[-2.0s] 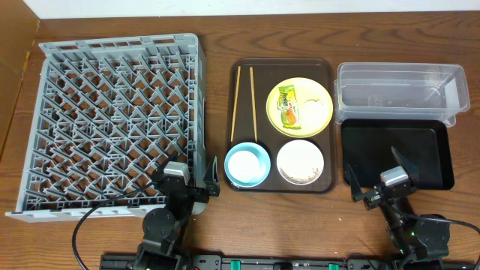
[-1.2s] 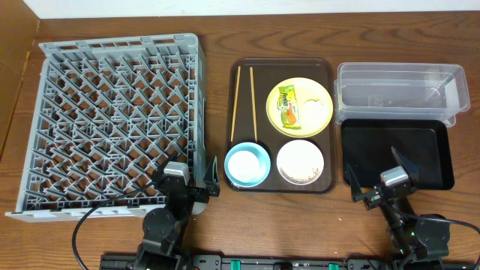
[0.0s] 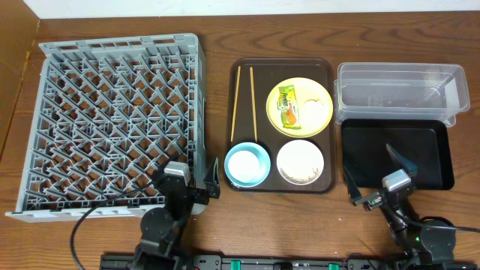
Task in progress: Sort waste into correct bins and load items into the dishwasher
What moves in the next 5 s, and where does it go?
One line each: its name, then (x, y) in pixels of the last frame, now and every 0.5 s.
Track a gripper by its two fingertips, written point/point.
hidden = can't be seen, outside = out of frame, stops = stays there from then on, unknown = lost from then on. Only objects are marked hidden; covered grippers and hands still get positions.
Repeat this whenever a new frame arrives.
green and yellow snack wrapper: (289, 106) (289, 106) (289, 106) (289, 106) (289, 106) (303, 90) (348, 80) (368, 90) (370, 96) stops
crumpled white napkin: (313, 110) (313, 110) (313, 110) (313, 110) hidden (313, 110) (313, 110) (313, 110) hidden hidden (335, 83)
left gripper: (175, 154)/(217, 157) (156, 135)/(207, 140) (156, 127)/(209, 130) stops
right gripper: (343, 167)/(387, 144) (347, 133)/(386, 121) (323, 98)/(330, 100) (292, 107)/(310, 104) (283, 112)/(297, 108) (299, 96)/(307, 94) (343, 80)/(353, 86) (343, 85)/(360, 98) (293, 104)/(315, 103) (296, 113)/(312, 108) (323, 87)/(334, 85)

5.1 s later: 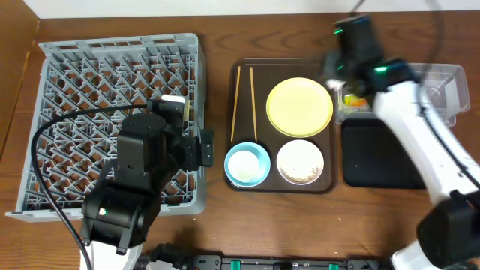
crumpled white napkin: (335, 83) (380, 104) hidden (383, 108) stops
white bowl: (300, 162) (300, 162) (300, 162) (300, 162) (295, 161) (294, 161) (298, 158) (304, 154) (304, 154) (311, 149) (313, 145)
rice and food scraps: (300, 165) (300, 165) (300, 165) (300, 165) (295, 164) (294, 164) (298, 161) (304, 157) (304, 157) (311, 152) (314, 149)
right gripper: (329, 79)/(339, 79) (366, 72)/(385, 89) (313, 106)/(330, 113) (273, 153)/(291, 146) (275, 159)/(288, 154) (286, 155)/(297, 151) (293, 151)/(303, 147) (277, 152)/(291, 146) (273, 165)/(289, 157) (286, 159)/(294, 155) (293, 148)/(300, 146)

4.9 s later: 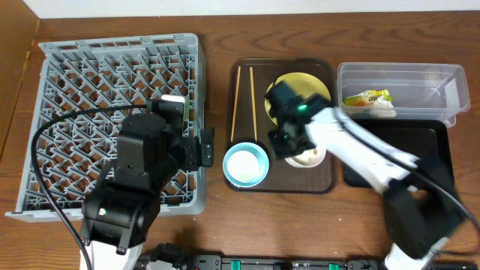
white bowl: (305, 147) (346, 136) (358, 132) (370, 128) (374, 127) (372, 129) (365, 132) (339, 137) (309, 154) (303, 155) (303, 151)
rice and food scraps: (305, 150) (351, 143) (362, 148) (373, 154) (377, 156) stops
right gripper: (283, 153)/(290, 149) (335, 126)/(341, 130) (351, 124)/(356, 129) (367, 122)/(371, 127) (372, 122)/(375, 126) (369, 122)/(372, 127) (360, 125)/(363, 129) (328, 141)/(334, 140) (294, 165)/(301, 161) (284, 164)/(293, 159) (265, 154)/(278, 149)

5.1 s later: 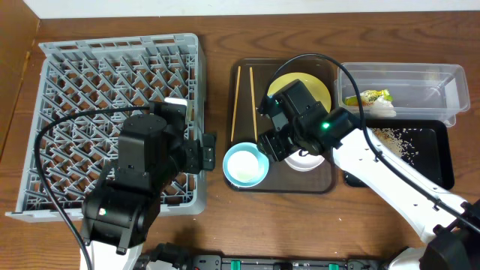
white cup: (242, 166) (246, 162) (252, 152) (252, 141) (253, 130) (253, 127) hidden hidden hidden (107, 191) (114, 188)
left gripper: (158, 129)/(211, 134) (144, 142)/(192, 126) (152, 144)/(191, 124) (194, 138)/(217, 128) (236, 131)/(243, 132) (248, 129)/(251, 132) (210, 140)/(220, 140) (136, 163)/(160, 158) (103, 172)/(125, 165) (95, 192)/(112, 178) (101, 196)/(121, 164)
right gripper: (263, 152)/(276, 148) (254, 157)/(261, 163) (260, 147)/(266, 154) (263, 131)/(267, 139) (265, 115)/(268, 124) (258, 106)/(271, 123) (256, 117)/(279, 136) (267, 149)/(285, 154) stops

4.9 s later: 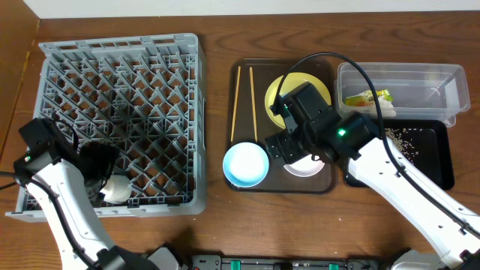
left gripper: (97, 201)/(115, 168) (124, 167)/(154, 139) (131, 161)/(179, 147) (131, 161)/(179, 147) (131, 161)/(179, 147) (131, 161)/(179, 147) (131, 161)/(179, 147) (131, 161)/(179, 147) (131, 161)/(179, 147) (142, 144)/(188, 132) (196, 114)/(223, 113)
right gripper: (269, 150)/(286, 157) (265, 131)/(280, 141) (278, 119)/(289, 130) (309, 116)/(332, 118) (339, 114)/(374, 106) (371, 127)/(422, 113) (375, 147)/(429, 135) (367, 156)/(416, 146) stops

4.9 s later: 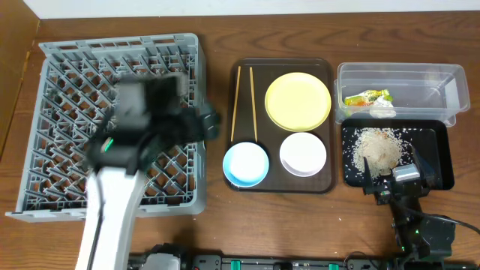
wooden chopstick: (253, 104) (253, 104) (253, 104) (242, 100) (206, 108) (187, 119) (188, 127) hidden hidden hidden (188, 129)
wooden chopstick: (235, 103) (235, 103) (235, 103) (237, 103) (237, 103) (237, 103) (237, 103) (237, 103) (241, 105) (221, 112) (195, 121)
left gripper: (184, 116)/(215, 114) (243, 107)/(259, 107) (250, 114)/(257, 115) (238, 108)/(245, 108) (203, 112)/(210, 112) (196, 112)/(206, 112) (219, 104)/(233, 105) (230, 106)/(243, 108) (237, 109)/(244, 110) (218, 114)/(224, 115) (192, 120)/(199, 120)

